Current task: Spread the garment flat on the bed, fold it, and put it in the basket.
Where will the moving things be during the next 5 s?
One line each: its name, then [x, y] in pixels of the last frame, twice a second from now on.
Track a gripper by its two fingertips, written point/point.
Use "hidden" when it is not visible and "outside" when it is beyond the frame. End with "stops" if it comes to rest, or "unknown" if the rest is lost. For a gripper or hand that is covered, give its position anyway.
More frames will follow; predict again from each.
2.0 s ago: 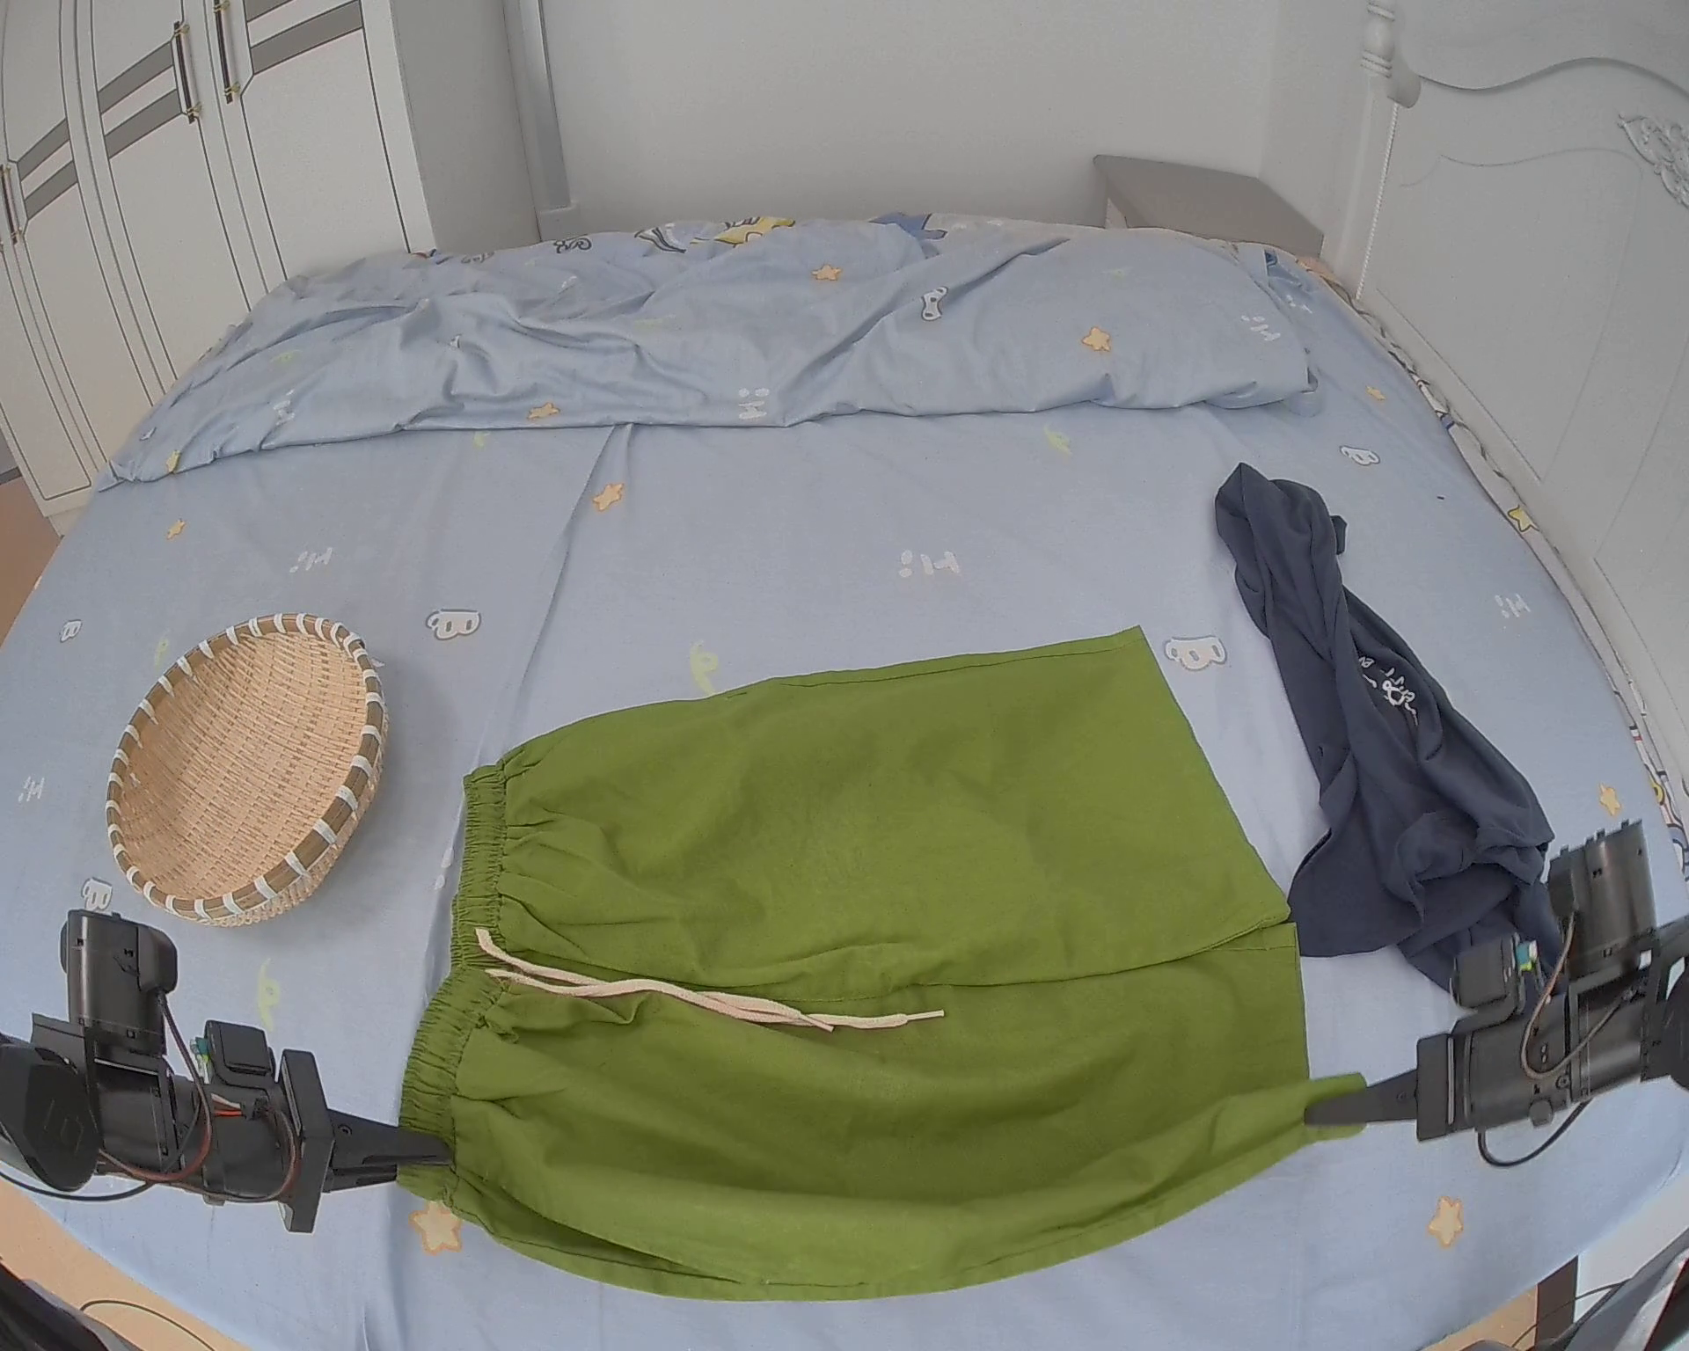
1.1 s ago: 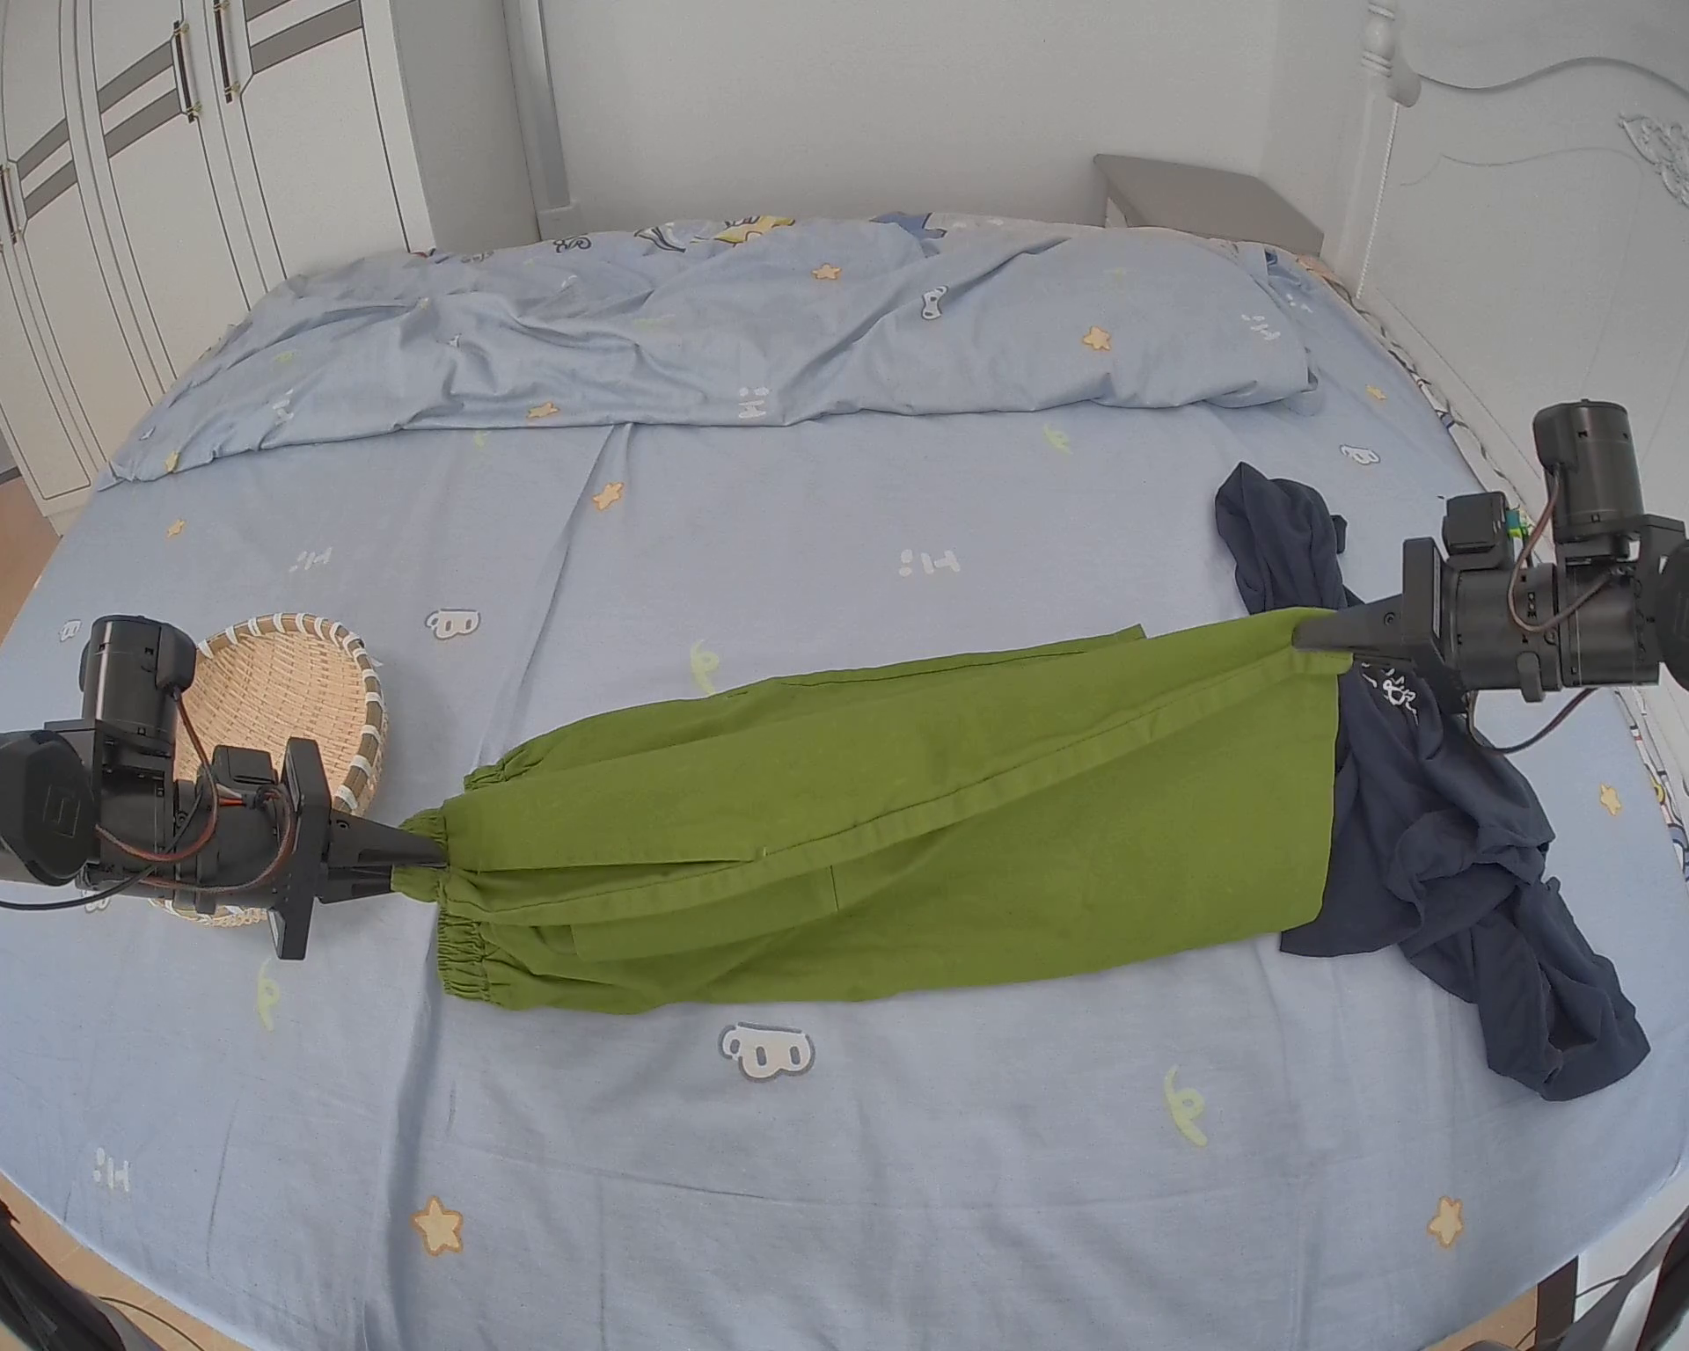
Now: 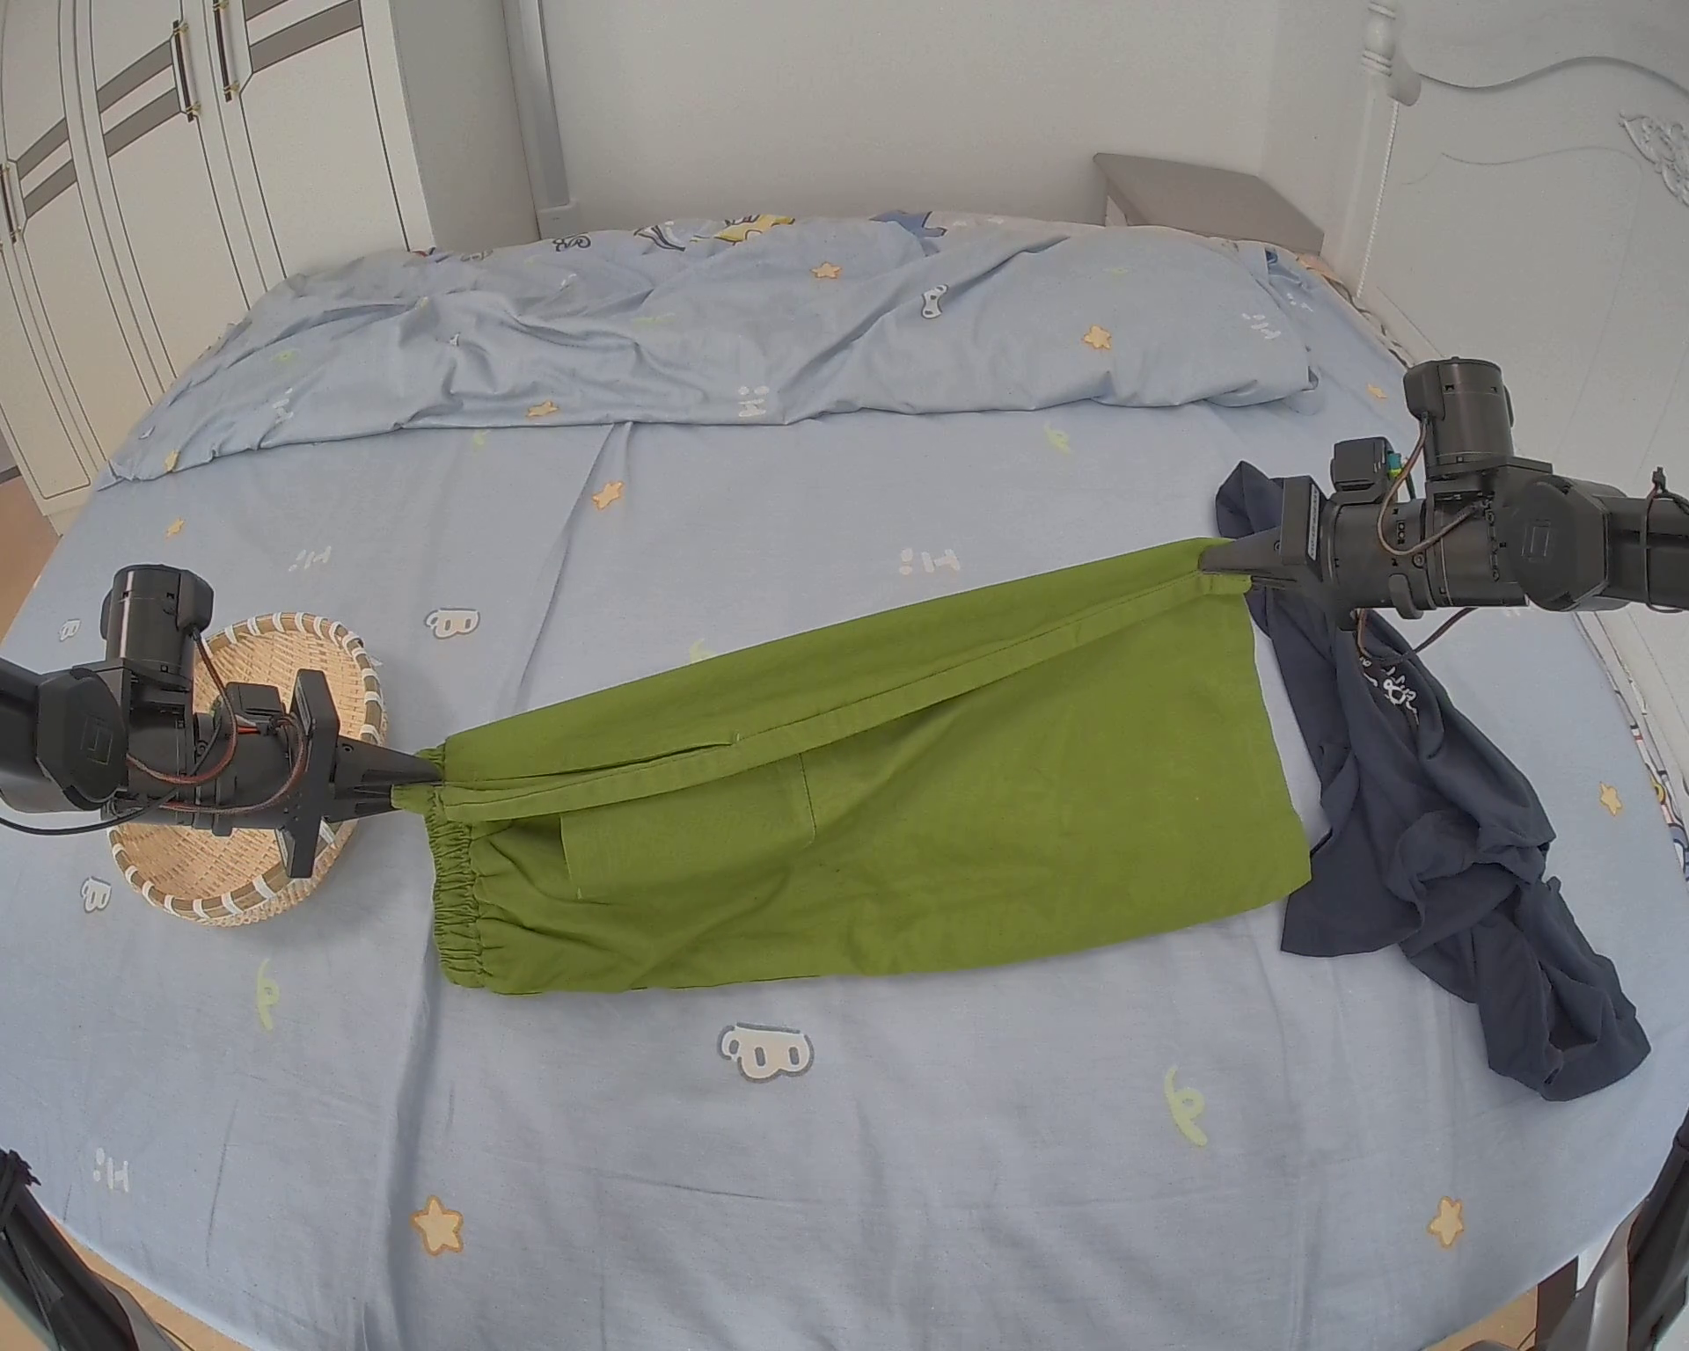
green shorts: [913, 786] [912, 792] [911, 797] [918, 794] [934, 789] [923, 789] [901, 800] [887, 809] [869, 821] stops
robot's left gripper: [420, 780]/[424, 768] [427, 792]/[431, 780] [432, 804]/[435, 792] [430, 804]/[434, 792] [430, 802]/[434, 790] [428, 797]/[431, 785] [428, 783]/[431, 771] [440, 782]/[444, 771] [436, 809]/[468, 711] [473, 799]/[511, 674] [496, 656]/[509, 533]
robot's right gripper: [1206, 565]/[1211, 569] [1192, 578]/[1197, 582] [1189, 576]/[1195, 580] [1205, 570]/[1212, 575] [1235, 559]/[1241, 564] [1236, 563]/[1242, 567] [1198, 577]/[1204, 581] [1190, 611]/[1196, 615] [1145, 621]/[1208, 664] [1142, 689]/[1216, 741] [1166, 679]/[1232, 735]

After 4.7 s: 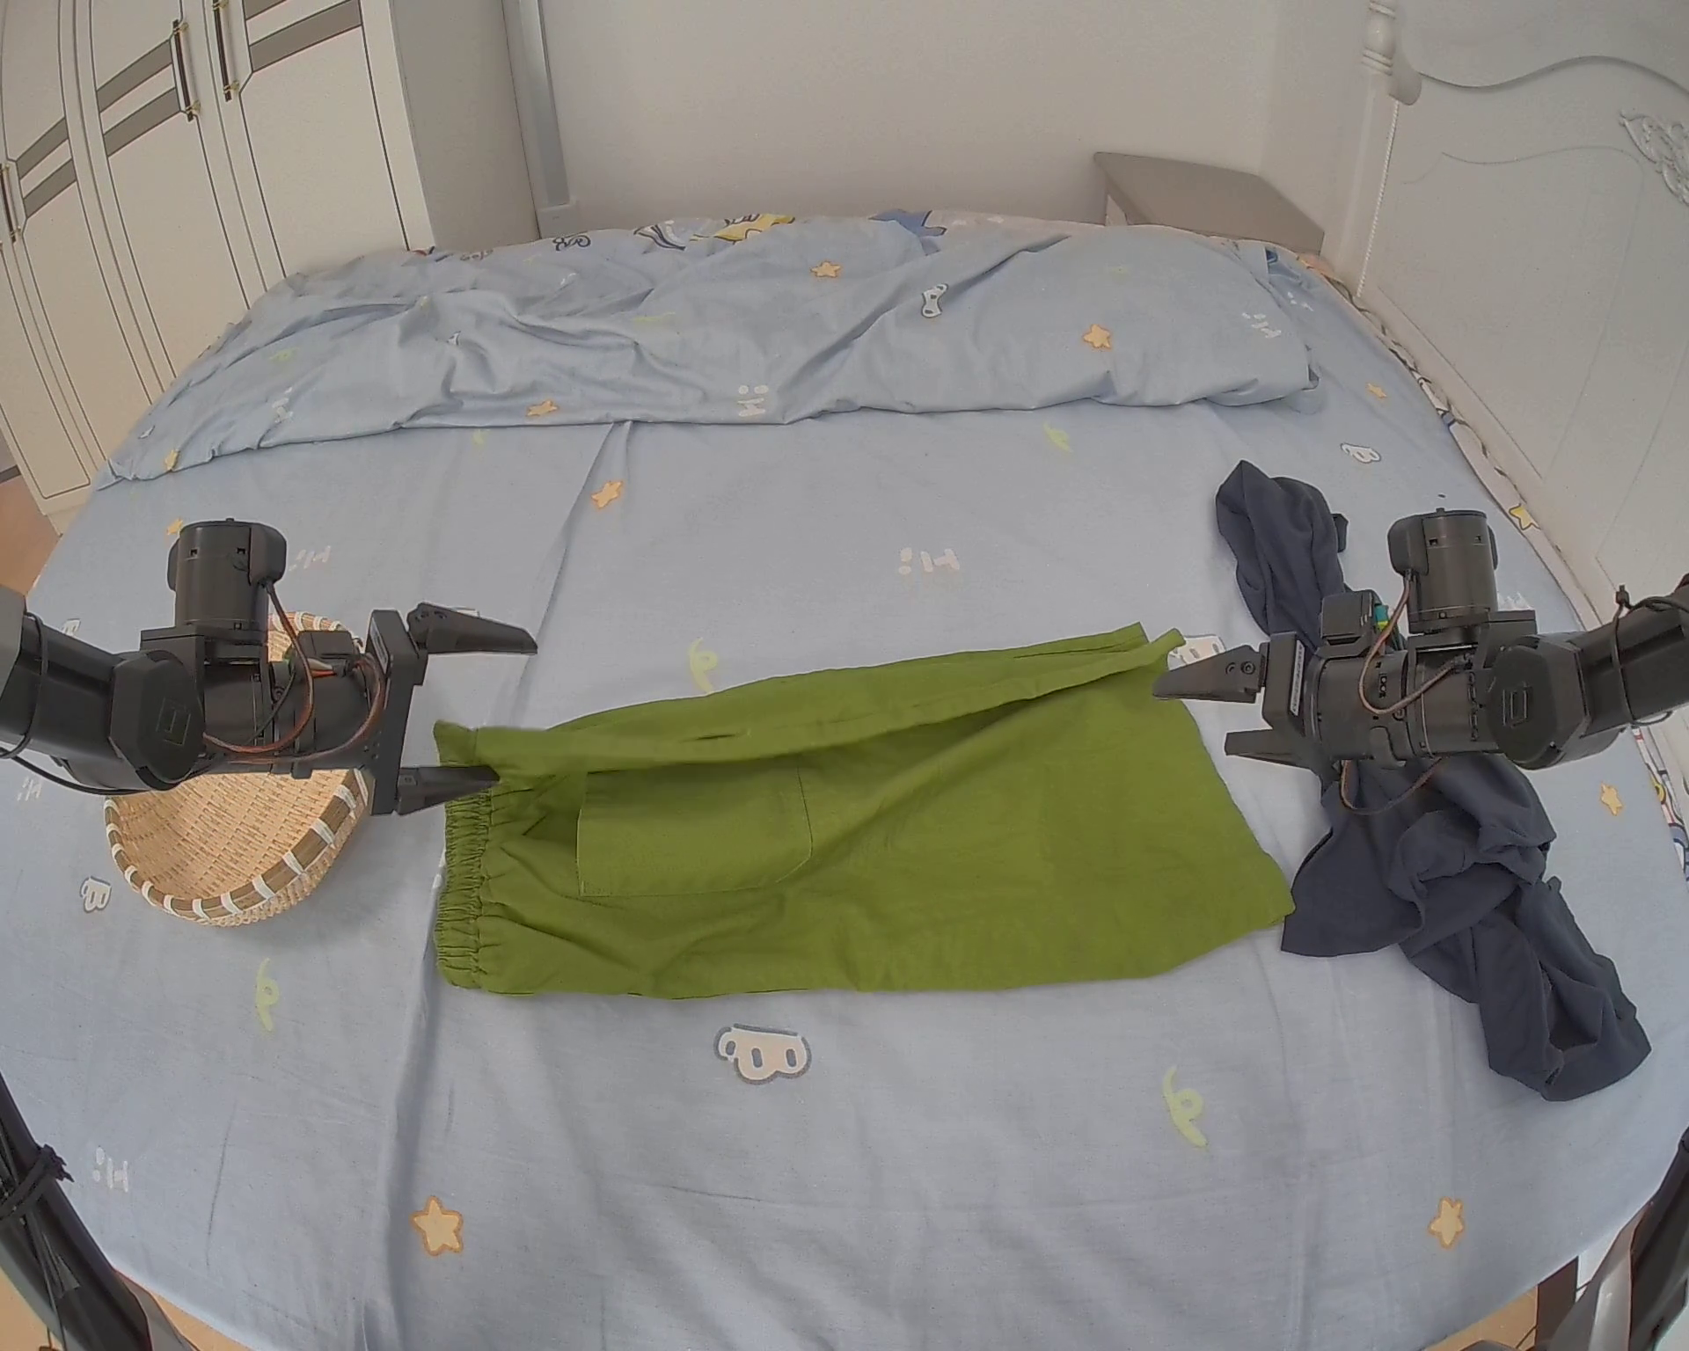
green shorts: [860, 826] [858, 817] [855, 807] [855, 807] [855, 807] [855, 807] [855, 807] [855, 807] [847, 810] [802, 818] [797, 821]
robot's left gripper: [488, 763]/[521, 636] [501, 682]/[511, 561] [451, 640]/[458, 508] [451, 836]/[477, 738] [452, 878]/[478, 791] [448, 881]/[473, 798] [473, 892]/[505, 822] [506, 889]/[540, 828] [512, 852]/[518, 840] [451, 837]/[454, 824] [447, 830]/[450, 817]
robot's right gripper: [1150, 693]/[1219, 745] [1174, 672]/[1238, 730] [1209, 664]/[1271, 727] [1229, 683]/[1288, 745] [1223, 703]/[1282, 761] [1211, 718]/[1271, 774] [1200, 730]/[1262, 785] [1197, 733]/[1259, 787] [1217, 710]/[1279, 760] [1169, 777]/[1238, 802] [1129, 836]/[1191, 863]

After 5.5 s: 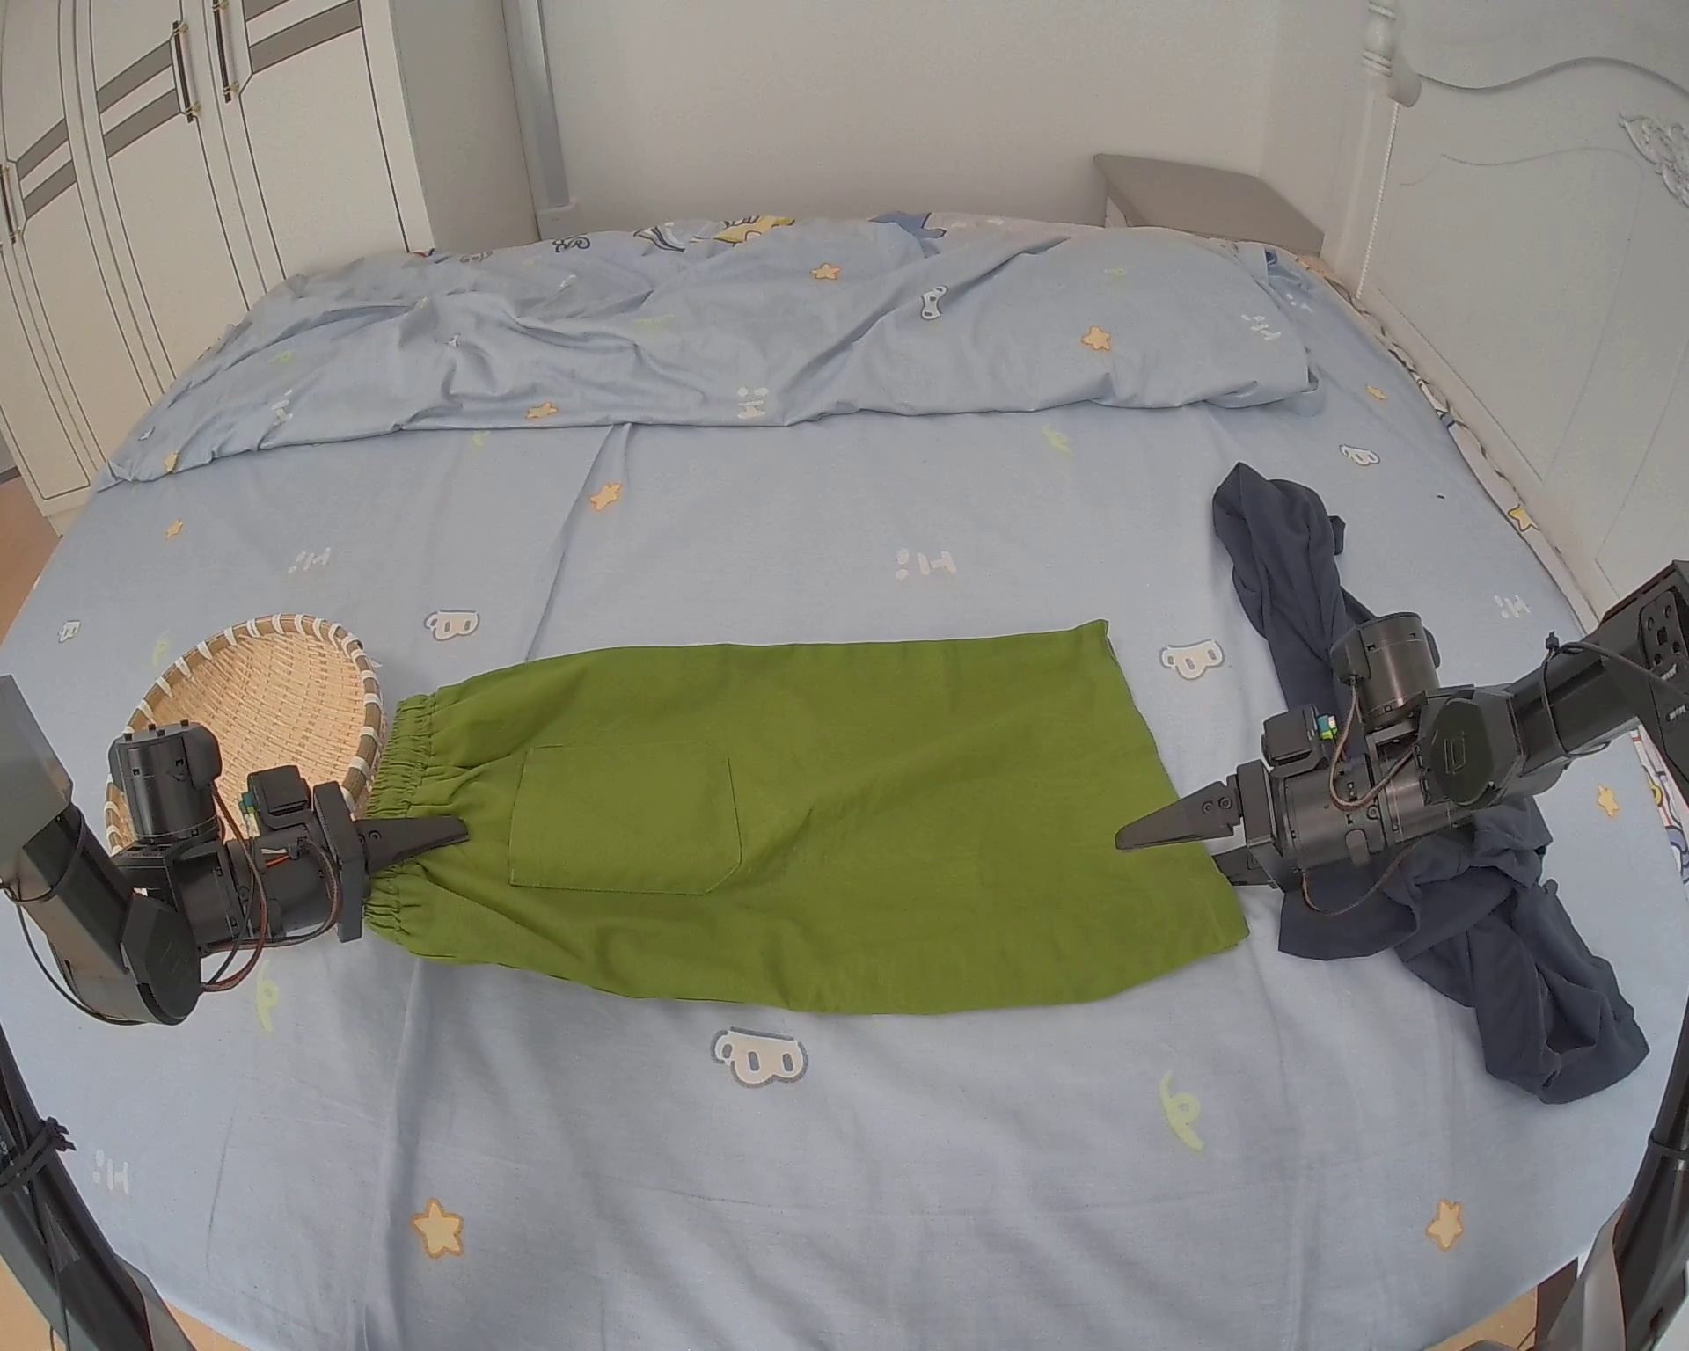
green shorts: [797, 821] [800, 821] [808, 815] [844, 889] [866, 1071] [830, 1106] [792, 1135] [707, 1108] [734, 1095] [806, 1102] [878, 1109]
robot's left gripper: [450, 832]/[453, 819] [451, 831]/[453, 819] [453, 834]/[456, 821] [460, 914]/[464, 899] [440, 1089]/[449, 1081] [424, 1138]/[433, 1131] [375, 1140]/[387, 1135] [287, 1039]/[299, 1032] [382, 1013]/[400, 1010] [631, 1025]/[659, 1031] [883, 1113]/[918, 1126]
robot's right gripper: [1111, 856]/[1162, 892] [1134, 843]/[1167, 872] [1172, 837]/[1175, 841] [1224, 894]/[1227, 898] [1283, 1118]/[1285, 1119] [1276, 1184]/[1280, 1184] [1274, 1158]/[1306, 1156] [1334, 944]/[1372, 955] [1364, 906]/[1398, 917] [1378, 901]/[1410, 908] [1368, 910]/[1406, 914]

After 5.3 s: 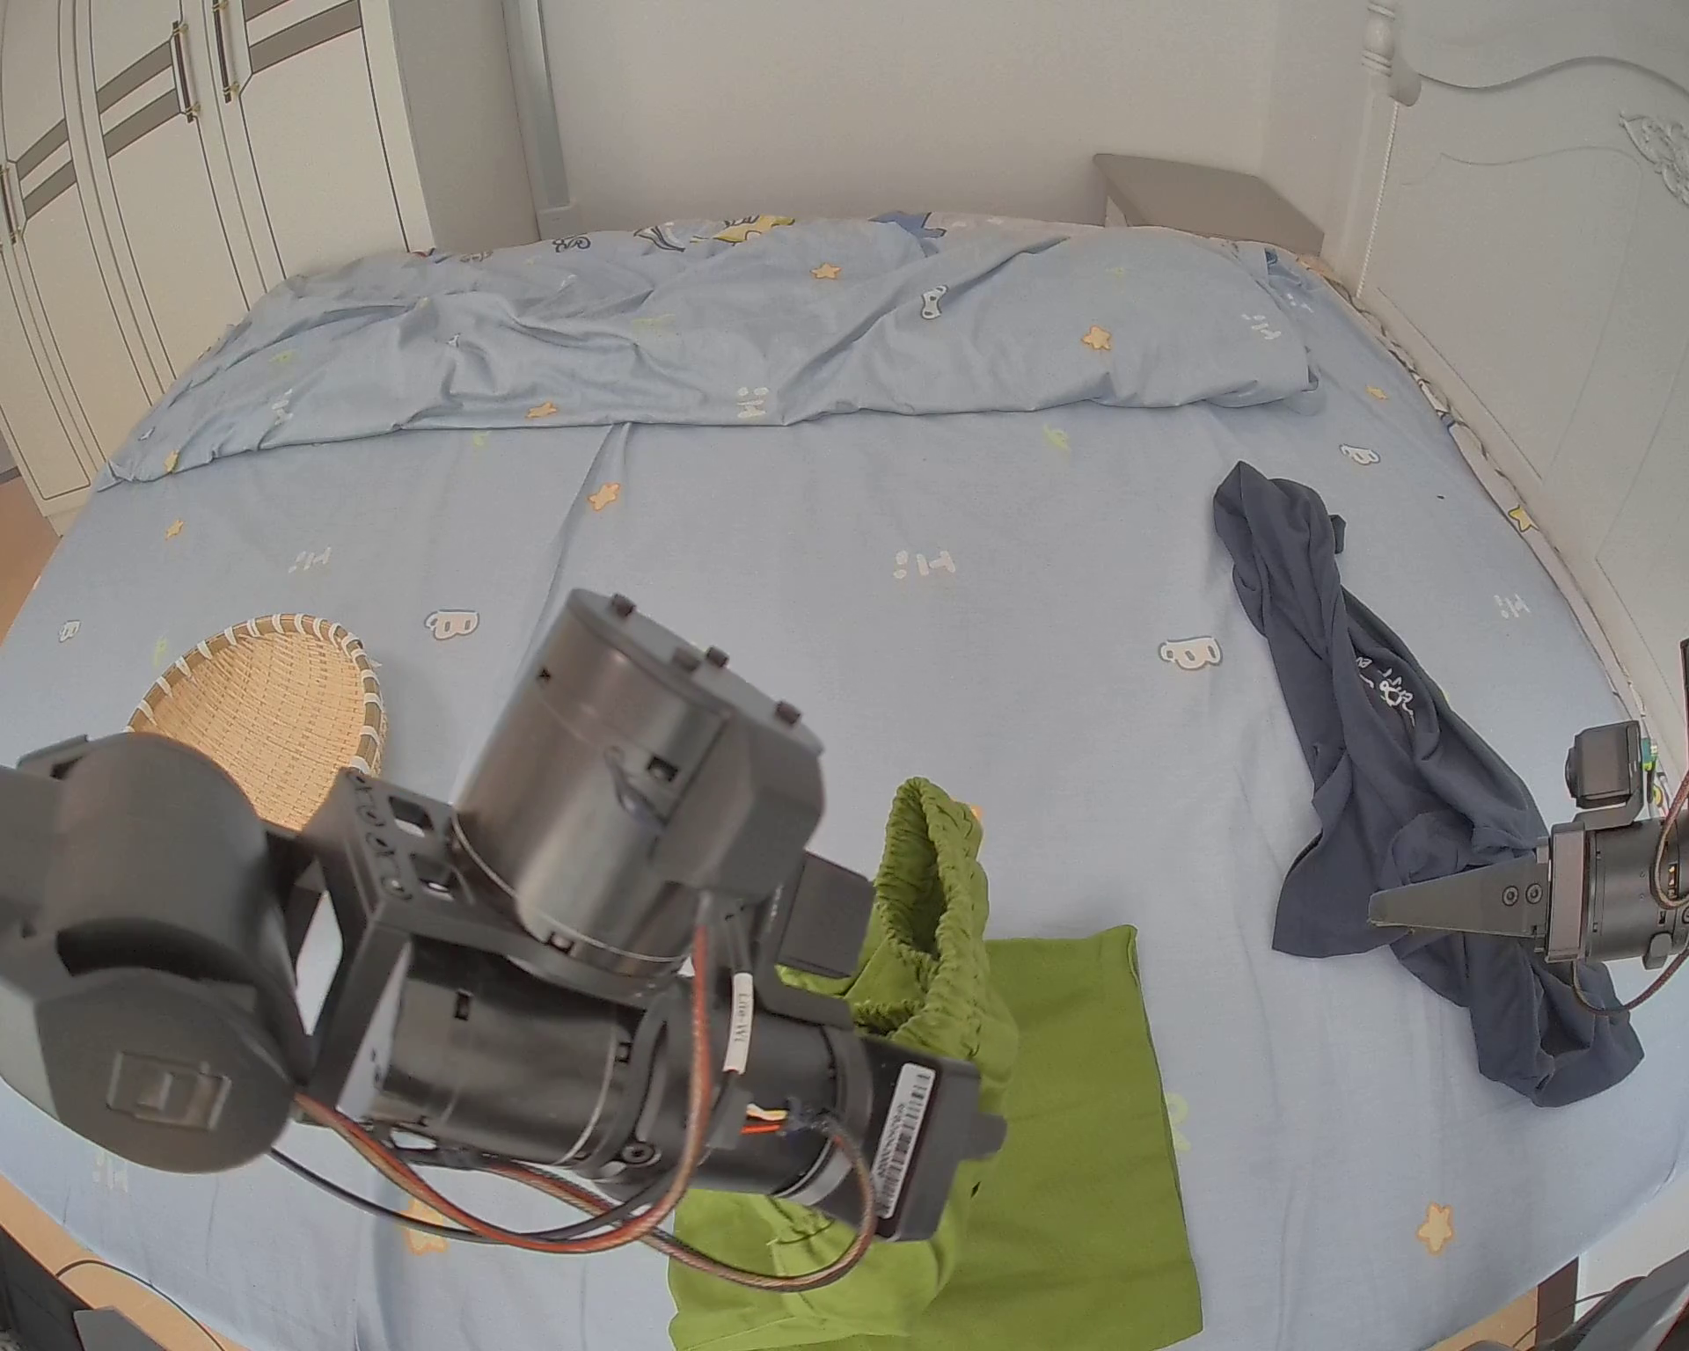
green shorts: [921, 1113] [931, 1123] [941, 1133] [945, 1137] [945, 1137] [945, 1137] [942, 1131] [940, 1124] [793, 1046] [665, 980] [629, 960]
robot's left gripper: [961, 1108]/[995, 1119] [1040, 1101]/[1175, 1133] [1034, 1088]/[1221, 1105] [700, 1094]/[799, 1060] [655, 1100]/[721, 1085] [725, 1154]/[803, 1154] [817, 1149]/[906, 1153] [817, 1122]/[823, 1120] [682, 1016]/[686, 1010] [554, 877]/[556, 869] [507, 850]/[511, 842]
robot's right gripper: [1368, 913]/[1405, 915] [1368, 916]/[1405, 917] [1372, 910]/[1409, 912] [1387, 914]/[1417, 911] [1415, 929]/[1431, 913] [1416, 941]/[1428, 921] [1406, 959]/[1418, 933] [1402, 962]/[1415, 937] [1404, 948]/[1417, 931] [1396, 951]/[1410, 936] [1390, 958]/[1406, 942]

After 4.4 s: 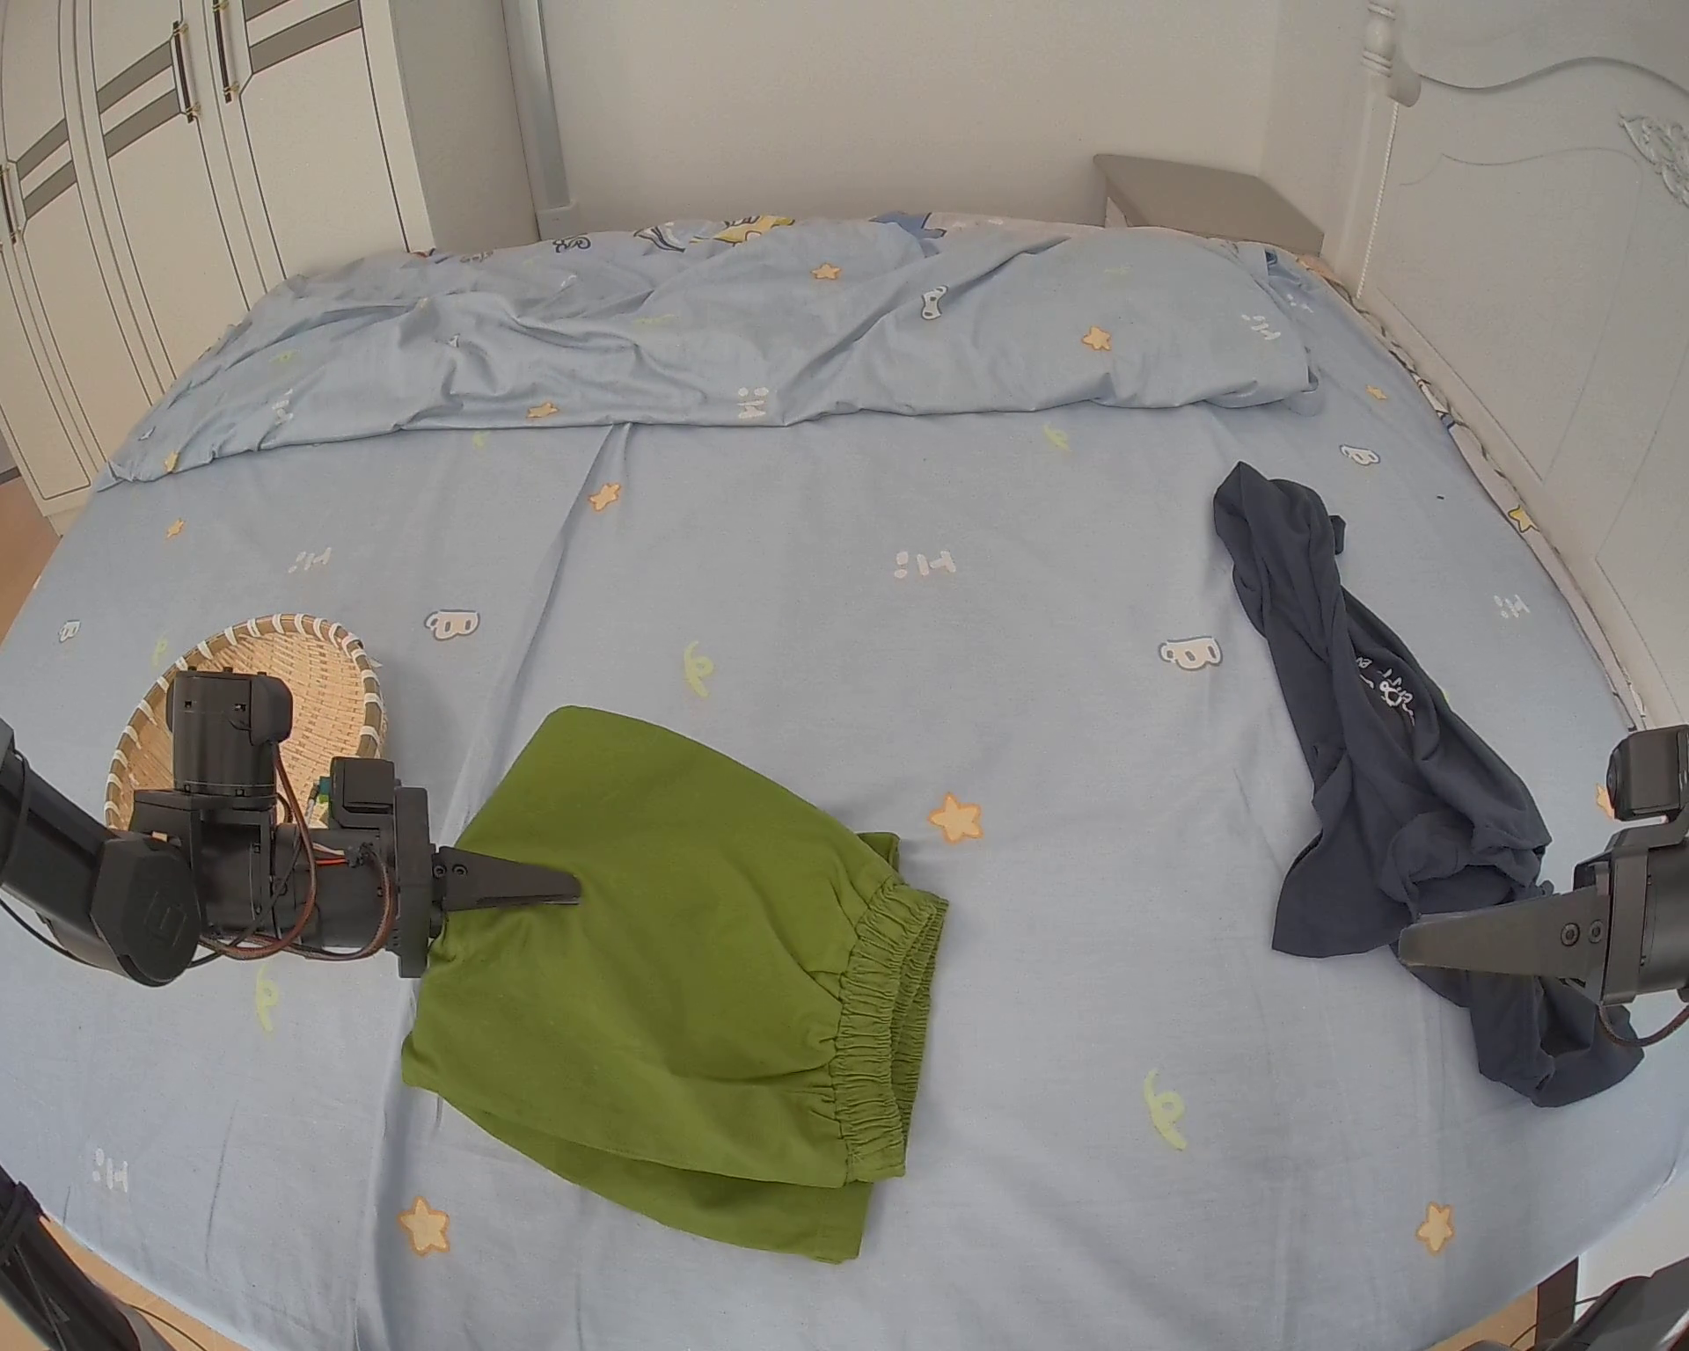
green shorts: [676, 984] [631, 964] [621, 943] [670, 964] [679, 962] [615, 860] [550, 663] [487, 715] [457, 757] stops
robot's left gripper: [563, 882]/[565, 874] [512, 860]/[516, 852] [518, 852]/[523, 845] [569, 921]/[577, 917] [631, 924]/[640, 924] [575, 770]/[583, 773] [463, 513]/[471, 513] [363, 574]/[371, 573] [343, 789]/[350, 787] [291, 816]/[366, 796] [163, 732]/[259, 707]
robot's right gripper: [1398, 949]/[1412, 934] [1391, 956]/[1407, 941] [1389, 958]/[1405, 942] [1394, 956]/[1407, 937] [1392, 962]/[1405, 940] [1395, 954]/[1410, 935] [1393, 959]/[1408, 938] [1392, 965]/[1406, 941] [1393, 983]/[1403, 953] stops

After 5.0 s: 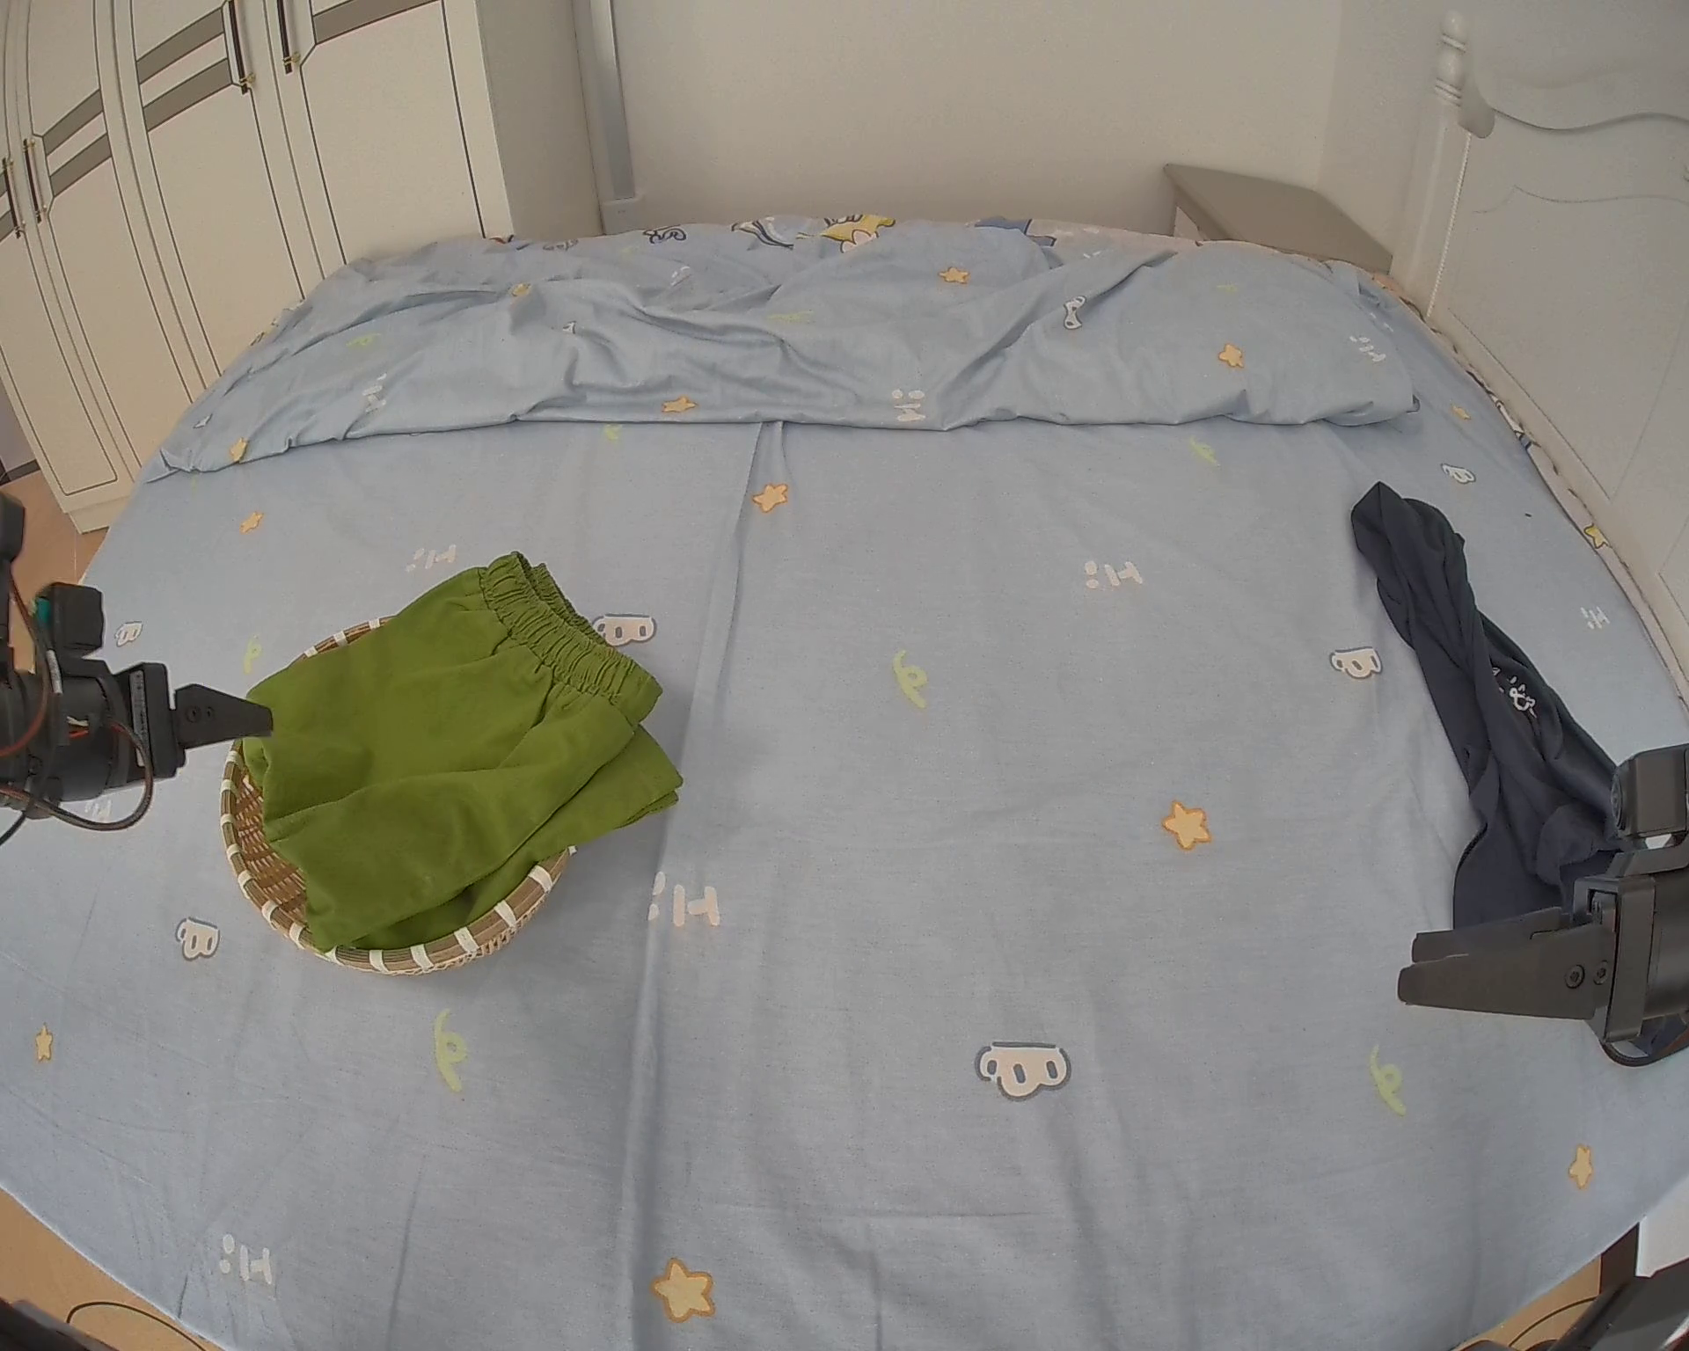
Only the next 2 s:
robot's left gripper: [163, 732]/[259, 707] [71, 854]/[165, 873] [165, 1166]/[282, 1263] [59, 1123]/[175, 1185] [61, 1127]/[173, 1180]
robot's right gripper: [1397, 989]/[1409, 952] [1551, 1147]/[1555, 1022] outside/[1543, 1221] [1496, 1329]/[1549, 1209] [1618, 1094]/[1682, 1052]

